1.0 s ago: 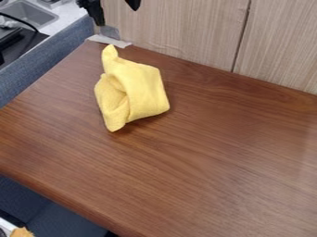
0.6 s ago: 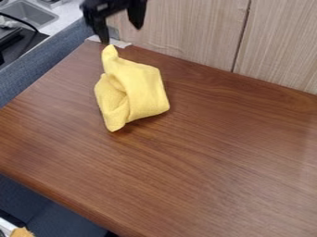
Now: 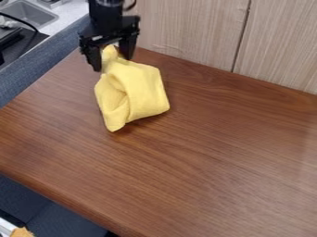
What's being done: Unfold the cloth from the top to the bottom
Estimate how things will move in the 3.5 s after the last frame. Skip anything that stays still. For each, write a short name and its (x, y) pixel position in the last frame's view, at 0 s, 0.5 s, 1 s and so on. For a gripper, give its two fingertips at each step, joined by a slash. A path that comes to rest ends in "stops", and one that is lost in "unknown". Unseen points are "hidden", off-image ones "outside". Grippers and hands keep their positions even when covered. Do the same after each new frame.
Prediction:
yellow cloth: (131, 91) (130, 93) (132, 94) (139, 97) (147, 108) (152, 116) (158, 120) (164, 123)
black robot gripper: (98, 71)/(128, 60) (103, 70)/(118, 65) (117, 69)/(125, 66) (145, 79)/(155, 76) (167, 114)/(179, 111) (174, 136)/(190, 133) (168, 114)/(197, 109) (163, 92)/(205, 85)

